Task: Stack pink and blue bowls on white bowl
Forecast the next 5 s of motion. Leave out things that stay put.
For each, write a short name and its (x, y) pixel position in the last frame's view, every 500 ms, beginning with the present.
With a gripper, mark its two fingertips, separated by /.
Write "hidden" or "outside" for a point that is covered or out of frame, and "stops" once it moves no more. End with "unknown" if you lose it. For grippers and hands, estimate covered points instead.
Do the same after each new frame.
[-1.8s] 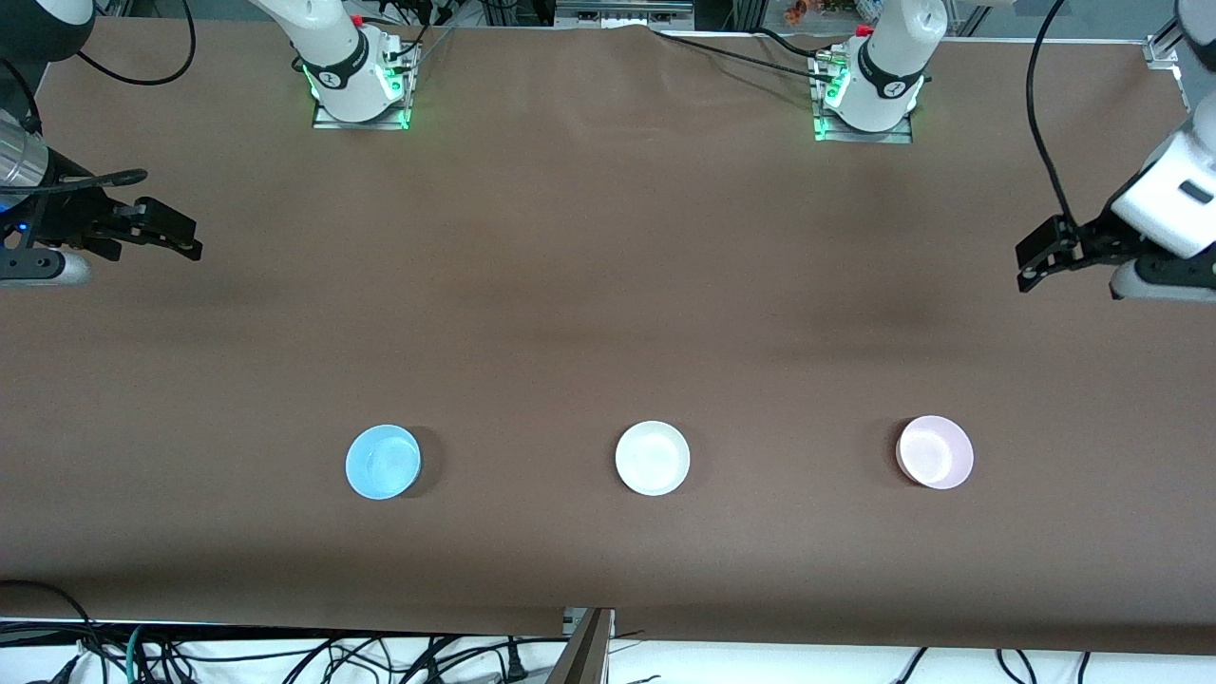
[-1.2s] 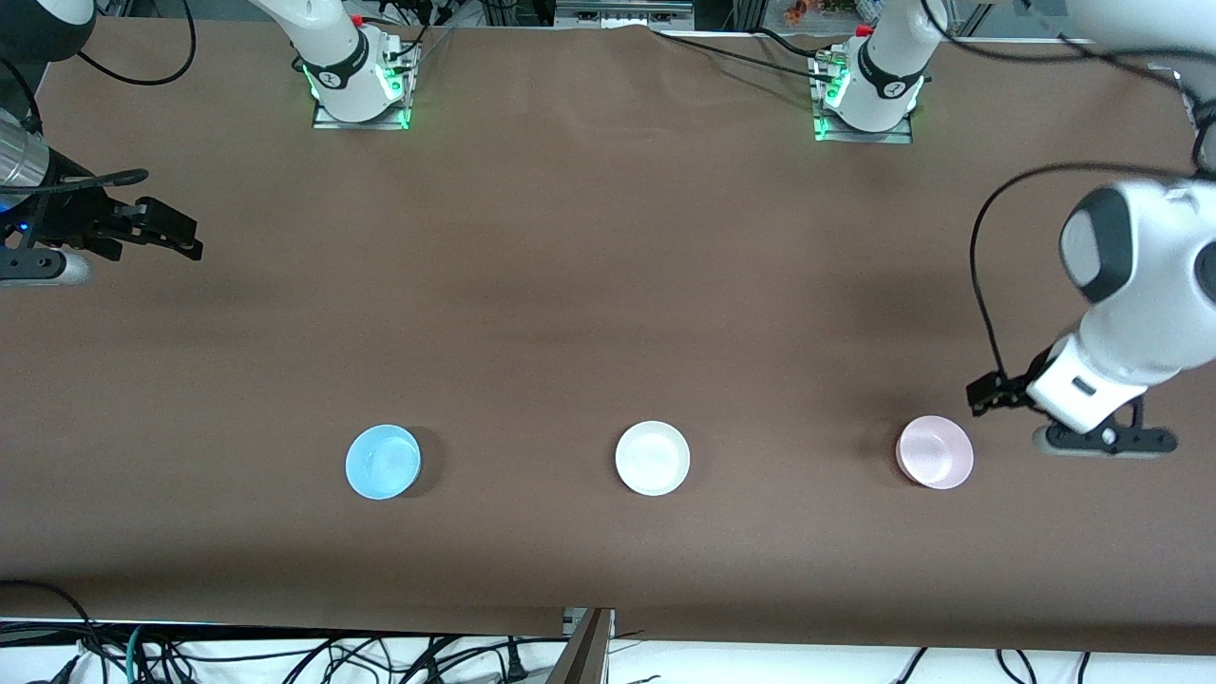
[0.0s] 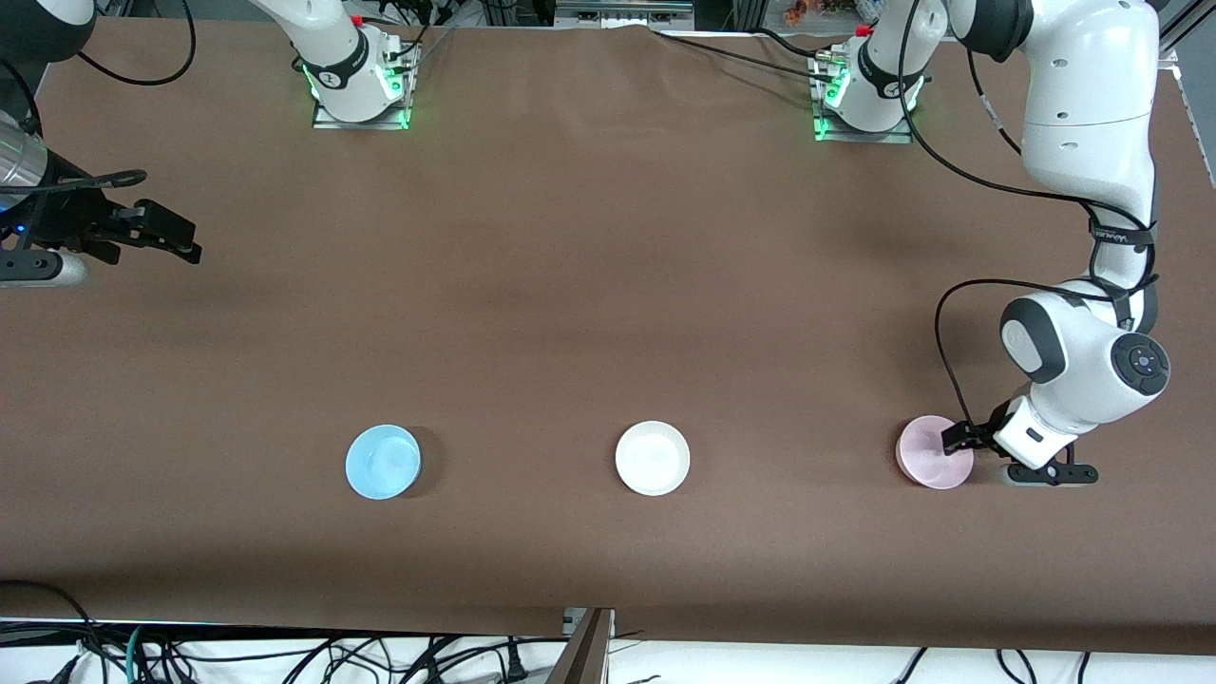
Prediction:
pink bowl: (935, 452) (935, 452) (916, 457) (884, 466) (782, 447) (696, 430) (658, 446) (654, 454) stops
blue bowl: (382, 462) (382, 462) (382, 462) (382, 462) (382, 462) (382, 462) (382, 462) (384, 462) (388, 463) (411, 470) (462, 474)
robot's left gripper: (949, 451)/(999, 452) (953, 452)/(973, 453) (963, 455)/(965, 455) (938, 472)/(939, 472) (803, 443)/(805, 443) (718, 414)/(719, 414) (685, 430)/(687, 429) (677, 440)/(678, 439) (670, 446)/(685, 436) (663, 450)/(687, 434) (672, 441)/(679, 436)
robot's right gripper: (121, 258)/(194, 258) (120, 260)/(193, 259) (127, 280)/(199, 279) (138, 287)/(208, 286) (182, 333)/(247, 328) (262, 423)/(317, 420) (319, 456)/(371, 452) (334, 467)/(367, 465) (358, 467)/(359, 467) (364, 468)/(365, 468) (447, 461)/(448, 462)

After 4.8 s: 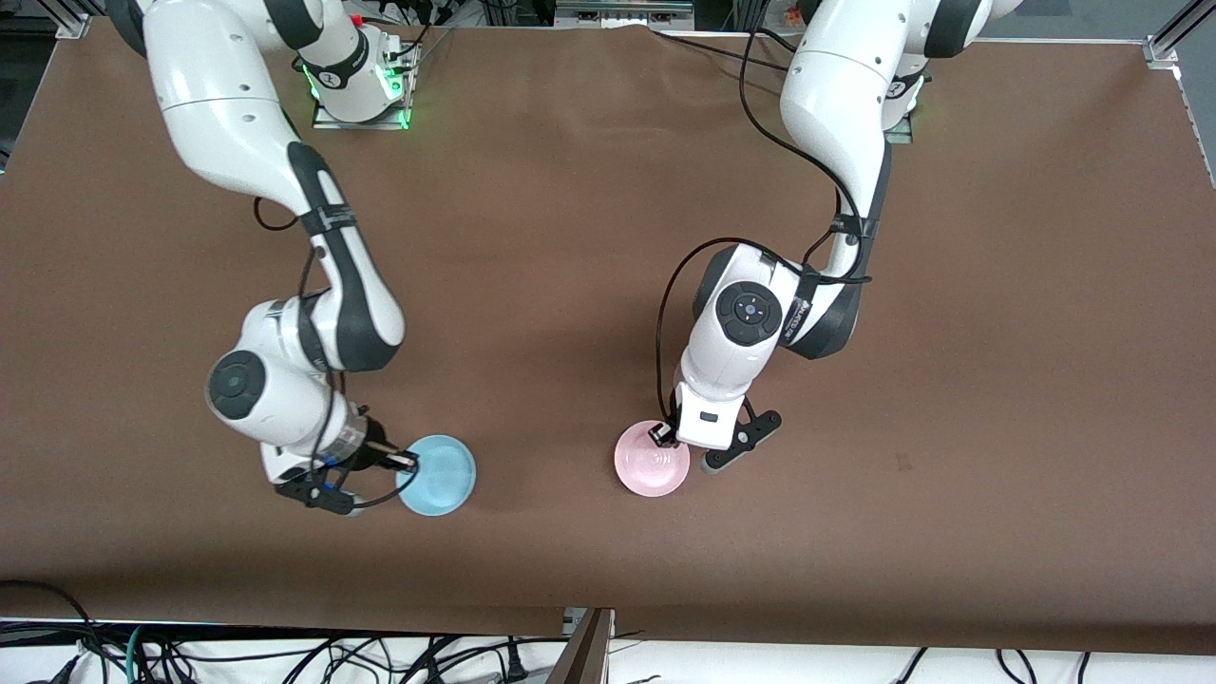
blue bowl: (435, 475) (492, 473) (496, 476) (561, 464) (648, 448) (650, 456) stops
robot's left gripper: (671, 443)/(679, 437) (672, 442)/(679, 437) (694, 431)/(702, 426) (854, 413)/(869, 406) (994, 413)/(1040, 408) (1018, 407)/(1070, 409) (1038, 403)/(1094, 410) (1040, 404)/(1106, 412) (1022, 408)/(1088, 417) stops
robot's right gripper: (404, 468)/(405, 468) (464, 460)/(464, 461) (461, 462)/(462, 462) (544, 445)/(544, 446) (628, 433)/(629, 433) (625, 442)/(626, 443) (628, 438)/(629, 439) (627, 438)/(629, 440) (621, 435)/(633, 444) (585, 435)/(615, 459) (420, 416)/(471, 444)

